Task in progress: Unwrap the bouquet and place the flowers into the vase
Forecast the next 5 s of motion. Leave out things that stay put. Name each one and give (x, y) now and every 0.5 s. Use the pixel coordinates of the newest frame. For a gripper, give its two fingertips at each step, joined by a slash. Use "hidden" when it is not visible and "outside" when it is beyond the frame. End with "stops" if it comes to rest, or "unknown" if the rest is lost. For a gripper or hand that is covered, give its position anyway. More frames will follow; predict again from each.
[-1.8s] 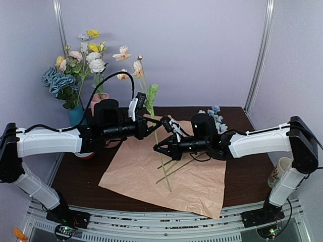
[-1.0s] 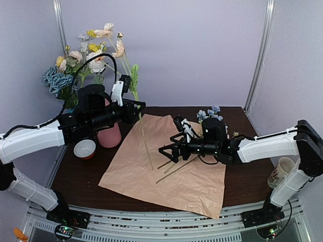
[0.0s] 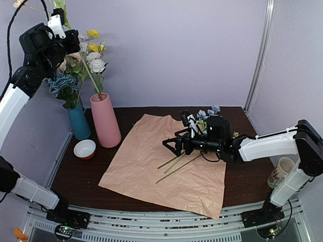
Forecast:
peach poppy stem: (63, 23) (83, 54) (88, 77) (91, 79) stops
pink rose stem: (206, 153) (206, 153) (206, 153) (206, 153) (206, 153) (206, 153) (206, 153) (206, 153) (206, 153) (205, 152) (213, 138)
blue poppy with light green stem: (196, 136) (196, 136) (196, 136) (196, 136) (196, 136) (196, 136) (196, 136) (196, 136) (196, 136) (195, 136) (184, 133)
pale blue flower cluster with dark stem: (199, 140) (199, 140) (199, 140) (199, 140) (199, 140) (199, 140) (199, 140) (199, 140) (199, 140) (198, 140) (187, 138)
left gripper: (79, 41)/(77, 39) (94, 72)/(92, 70) (103, 94)/(100, 93) (111, 94)/(103, 90) (113, 92)/(104, 87) (112, 93)/(100, 88) (110, 99)/(96, 93) (107, 104)/(92, 97) stops
right gripper: (163, 142)/(175, 133) (163, 143)/(175, 133) (162, 145)/(175, 136) (169, 135)/(180, 130) (182, 127)/(189, 124) (189, 131)/(195, 127) (188, 140)/(194, 135) (188, 148)/(194, 143) (196, 151)/(201, 147) (198, 154)/(200, 152) (206, 141)/(208, 140)

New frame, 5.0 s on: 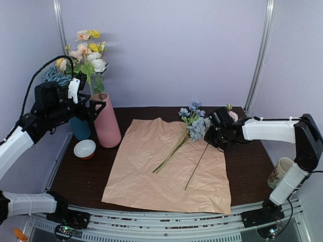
pink rose stem: (213, 137) (204, 109) (181, 108) (178, 110) (175, 112) (174, 114) (156, 88) (128, 52) (91, 24) (84, 33) (96, 54)
left gripper: (105, 103)/(90, 96) (111, 105)/(97, 96) (152, 123)/(141, 114) (173, 130)/(163, 122) (180, 129)/(174, 124) (181, 129)/(179, 127) (164, 103)/(163, 102) (138, 67)/(137, 65) (99, 37)/(98, 35) (90, 44)/(88, 42) (100, 65)/(98, 63)
right gripper: (207, 140)/(209, 139) (199, 118)/(200, 116) (179, 126)/(180, 124) (176, 130)/(177, 128) (174, 134)/(175, 132) (172, 137)/(173, 135) (172, 139)/(179, 133) (171, 140)/(185, 130) stops

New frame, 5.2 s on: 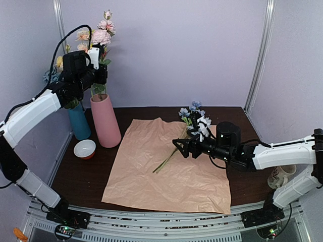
pink rose stem: (101, 62) (107, 77) (108, 88) stops
left gripper: (106, 74)/(104, 72) (111, 83)/(109, 82) (117, 87)/(110, 83) (99, 72)/(90, 68) (92, 123)/(85, 118) (101, 138)/(93, 134) stops
right gripper: (172, 141)/(186, 131) (172, 141)/(186, 131) (171, 142)/(185, 133) (171, 143)/(185, 134) (172, 139)/(184, 134) (173, 131)/(178, 127) (173, 134)/(179, 132) (174, 137)/(181, 137) (175, 140)/(181, 142) (177, 141)/(180, 142) (177, 141)/(180, 142)

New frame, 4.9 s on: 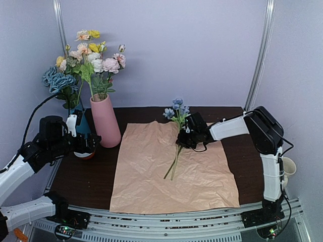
blue poppy with light green stem: (178, 133) (178, 117) (177, 104) (170, 105) (162, 108) (154, 110) (149, 106) (143, 103) (124, 80) (87, 40) (73, 22)
left gripper: (101, 138)/(93, 134) (100, 136)/(91, 132) (100, 133)/(91, 130) (111, 126)/(101, 124) (147, 128)/(138, 124) (167, 129)/(161, 124) (161, 126)/(157, 123) (154, 124)/(153, 122) (135, 103)/(134, 101) (101, 62)/(100, 60) (84, 44)/(83, 42)
right gripper: (177, 142)/(180, 143) (178, 131)/(180, 131) (177, 124)/(179, 122) (173, 133)/(174, 131) (168, 140)/(169, 138) (164, 146)/(166, 142) (161, 150)/(168, 143) (158, 154)/(169, 144) (158, 155)/(172, 143) (158, 157)/(172, 146) (158, 159)/(172, 147)

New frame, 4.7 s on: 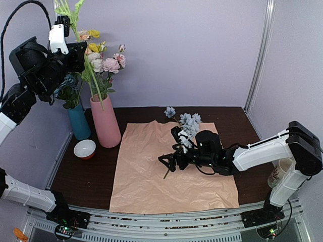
blue poppy with light green stem: (72, 23) (75, 21) (85, 27) (88, 62) (90, 78) (89, 81) stops
pale blue flower cluster with dark stem: (182, 138) (182, 138) (182, 138) (182, 138) (182, 138) (182, 138) (182, 138) (182, 138) (178, 138) (172, 138) (171, 134)
left gripper: (87, 45)/(86, 43) (83, 43)/(81, 41) (92, 48)/(90, 46) (98, 81)/(96, 79) (102, 91)/(99, 88) (103, 92)/(95, 84) (101, 115)/(93, 110) (101, 132)/(93, 128) (100, 137)/(92, 133) stops
right gripper: (158, 158)/(172, 147) (157, 159)/(172, 147) (157, 159)/(172, 147) (157, 159)/(172, 147) (157, 159)/(172, 147) (159, 155)/(172, 145) (165, 140)/(174, 135) (171, 139)/(179, 138) (175, 145)/(181, 145) (177, 150)/(180, 150) (177, 146)/(180, 146)

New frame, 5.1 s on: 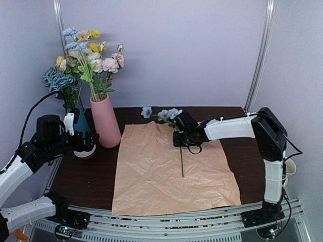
pale blue flower cluster with dark stem: (171, 133) (172, 116) (173, 117) (167, 118) (157, 120) (156, 120) (152, 116) (146, 109) (136, 98) (108, 73) (81, 47)
left gripper: (99, 136)/(91, 133) (103, 135)/(95, 132) (128, 139)/(119, 136) (153, 140)/(145, 136) (169, 136)/(161, 132) (170, 131)/(167, 129) (167, 127)/(166, 125) (162, 123)/(161, 121) (153, 115)/(151, 113) (126, 89)/(125, 87) (99, 63)/(98, 61)
right gripper: (177, 145)/(180, 145) (180, 132)/(182, 131) (181, 135)/(183, 133) (176, 138)/(178, 136) (169, 142)/(171, 140) (168, 143)/(170, 141) (167, 145)/(171, 141) (164, 147)/(173, 139) (163, 150)/(175, 138) (163, 151)/(175, 140) (163, 152)/(175, 141)

